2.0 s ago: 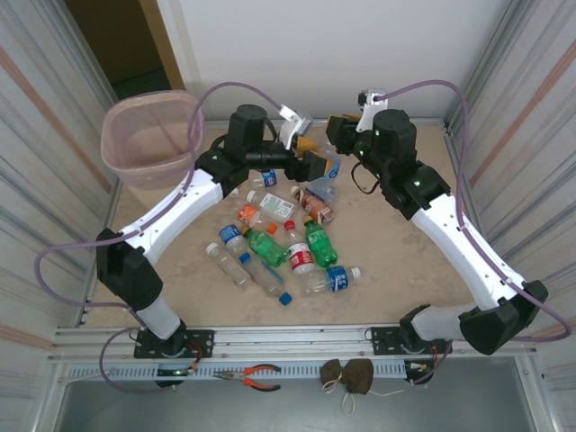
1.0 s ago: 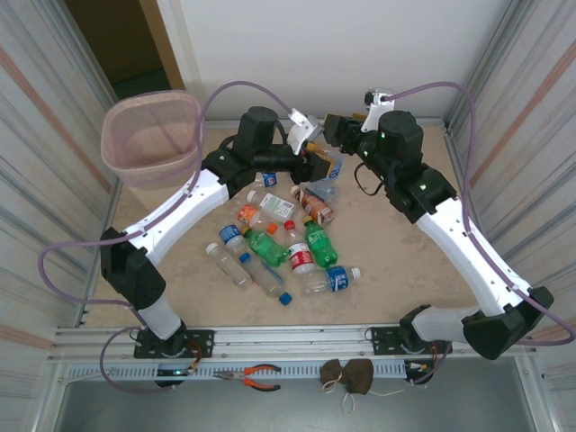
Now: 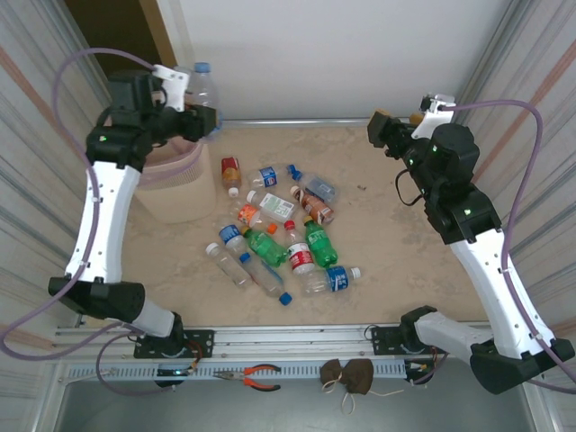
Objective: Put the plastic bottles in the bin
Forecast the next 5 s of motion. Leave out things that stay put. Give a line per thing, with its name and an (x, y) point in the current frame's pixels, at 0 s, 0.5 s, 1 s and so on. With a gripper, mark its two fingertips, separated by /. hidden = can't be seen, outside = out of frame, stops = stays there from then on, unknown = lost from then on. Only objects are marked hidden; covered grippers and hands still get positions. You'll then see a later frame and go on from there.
clear bottle with light blue cap: (204, 103) (147, 123) (142, 149) (158, 155) (163, 155) hidden (169, 155) hidden hidden hidden hidden
robot's left gripper: (203, 110)/(217, 114) (141, 131)/(157, 132) (142, 159)/(157, 159) (153, 180)/(168, 179) (155, 178)/(177, 176) (156, 163)/(179, 159) (162, 139)/(182, 135) (181, 138)/(199, 137) (190, 141)/(207, 140) stops
robot's right gripper: (381, 112)/(412, 117) (380, 116)/(410, 121) (379, 120)/(409, 125) (379, 123)/(408, 128) (377, 124)/(406, 130) (367, 144)/(392, 149) (365, 192)/(383, 206) (364, 244)/(372, 265) (357, 261)/(363, 280) (353, 262)/(357, 277) (351, 265)/(355, 277)

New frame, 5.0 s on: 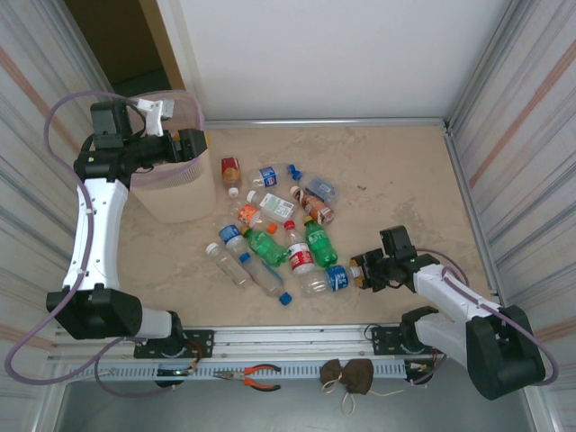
blue-label bottle with white cap: (330, 280) (332, 279) (347, 252) (349, 234) (350, 216) (350, 208) (349, 208) (348, 206) (322, 181) (263, 142) (201, 130)
robot's left gripper: (192, 140)/(209, 139) (192, 140)/(209, 139) (205, 136)/(220, 139) (268, 156)/(279, 171) (324, 196)/(332, 217) (340, 209)/(347, 230) (341, 214)/(346, 231) (341, 216)/(345, 229) (325, 196)/(331, 209) (241, 138)/(254, 146) (169, 126)/(184, 126)
robot's right gripper: (351, 265)/(355, 277) (354, 266)/(356, 274) (371, 228)/(376, 236) (374, 196)/(380, 202) (371, 180)/(378, 185) (370, 179)/(376, 184) (370, 179)/(376, 184) (369, 179)/(377, 185) (383, 169)/(399, 182) stops

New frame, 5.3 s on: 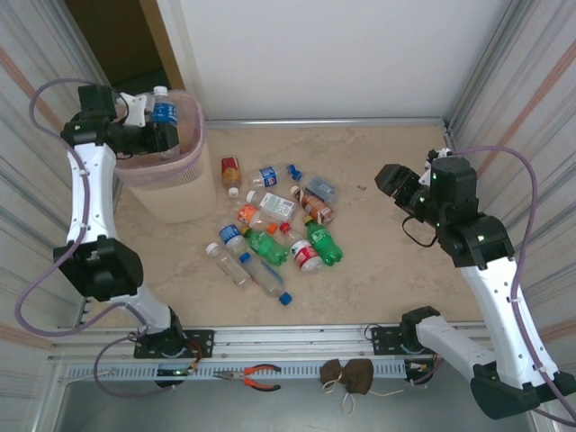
blue-label bottle with white cap: (165, 123) (176, 145) hidden hidden hidden hidden hidden hidden hidden hidden hidden
clear bottle with white cap: (229, 266) (229, 266) (229, 266) (229, 266) (229, 266) (229, 266) (229, 266) (230, 267) (230, 268) (223, 268) (212, 226)
robot's left gripper: (164, 140)/(178, 138) (178, 168)/(191, 164) (177, 168)/(195, 162) (174, 159)/(192, 154) (175, 143)/(195, 142) (203, 187)/(224, 189) (210, 248)/(229, 240) (213, 267)/(231, 255) (219, 268)/(232, 258) (215, 267)/(225, 259) (204, 221)/(216, 217)
robot's right gripper: (382, 173)/(398, 186) (380, 175)/(396, 187) (380, 175)/(396, 187) (379, 175)/(395, 187) (374, 176)/(390, 188) (371, 177)/(387, 188) (368, 182)/(385, 193) stops

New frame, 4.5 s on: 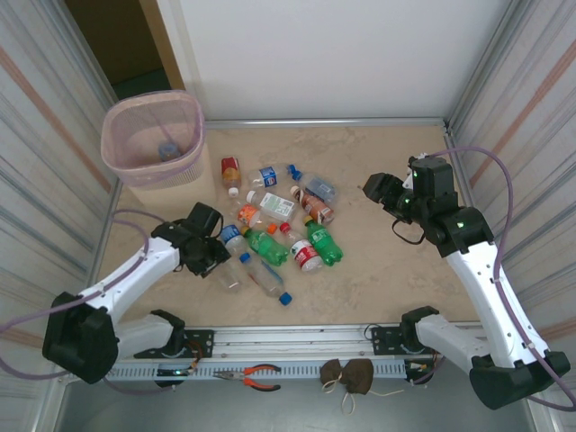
clear bottle with light blue cap: (169, 155) (169, 155) (169, 155) (169, 155) (169, 155) hidden hidden hidden (148, 159) hidden (148, 159)
clear bottle with white cap: (223, 268) (212, 226) (174, 161) (153, 122) (161, 130) (169, 141) hidden hidden (168, 153) hidden hidden
robot's left gripper: (215, 267)/(225, 260) (204, 222)/(216, 218) (173, 156)/(187, 154) (131, 108)/(145, 105) (159, 128)/(171, 126) (174, 163)/(186, 159) (176, 170)/(194, 164) (163, 140)/(186, 134) (163, 136)/(183, 129) (205, 197)/(225, 193) (218, 241)/(237, 231)
robot's right gripper: (369, 185)/(385, 196) (369, 185)/(385, 195) (370, 183)/(386, 193) (370, 181)/(387, 191) (372, 181)/(388, 192) (373, 181)/(389, 192) (372, 183)/(389, 193) (360, 187)/(378, 197) (345, 196)/(364, 202) (338, 200)/(358, 205) (337, 201)/(356, 205)

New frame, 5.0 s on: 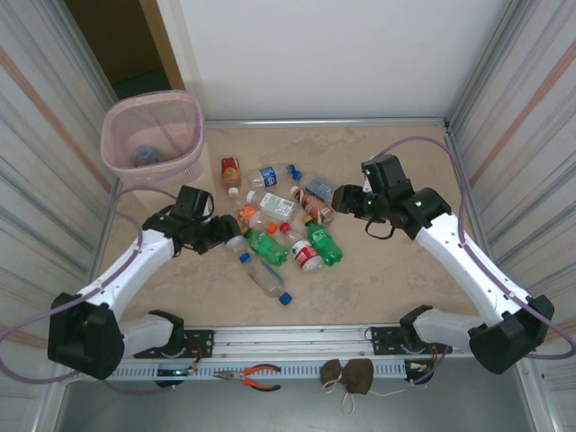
blue-label bottle with blue cap: (233, 239) (233, 239) (231, 240) (228, 238) (220, 213) (201, 171) (168, 135) (167, 139) (166, 143) stops
robot's left gripper: (218, 241)/(237, 232) (224, 243)/(242, 231) (227, 249)/(241, 239) (226, 248)/(239, 239) (219, 218)/(232, 211) (202, 175)/(216, 167) (162, 138)/(171, 122) (158, 134)/(160, 114) (161, 145)/(160, 122) (160, 145)/(159, 119) (148, 119)/(151, 92)
robot's right gripper: (337, 201)/(356, 205) (338, 200)/(358, 205) (337, 201)/(357, 205) (336, 202)/(356, 206) (340, 201)/(360, 204) (341, 196)/(362, 200) (342, 189)/(363, 192) (346, 187)/(366, 191) (349, 188)/(370, 193) (349, 188)/(370, 193) (344, 190)/(365, 193)

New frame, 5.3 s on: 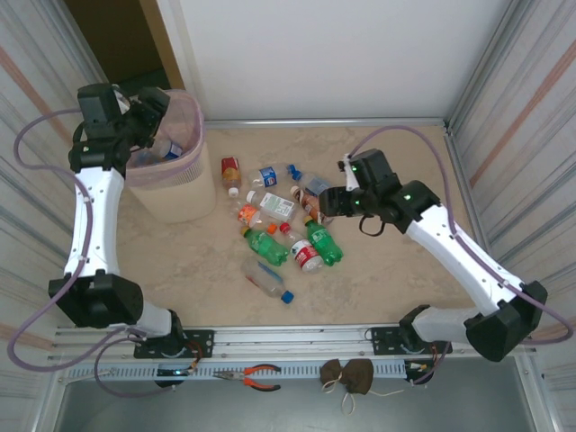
clear bottle with blue cap and narrow label: (268, 280) (268, 280) (266, 281) (266, 280) (274, 270) (284, 264) (293, 256) (295, 252) (293, 251) stops
robot's left gripper: (157, 122)/(167, 100) (169, 148)/(181, 132) (176, 151)/(187, 137) (177, 151)/(188, 138) (183, 140)/(194, 135) (235, 164)/(247, 176) (277, 211)/(287, 231) (298, 228)/(307, 249) (309, 240)/(314, 257) (309, 242)/(313, 256) (304, 233)/(309, 248)
robot's right gripper: (324, 202)/(344, 199) (287, 272)/(303, 257) (285, 302)/(297, 286) (287, 301)/(293, 293) (298, 283)/(302, 274) (317, 253)/(315, 244) (326, 236)/(322, 228) (325, 231)/(321, 224) (324, 229)/(321, 222) (324, 229)/(320, 222) (331, 240)/(323, 215)

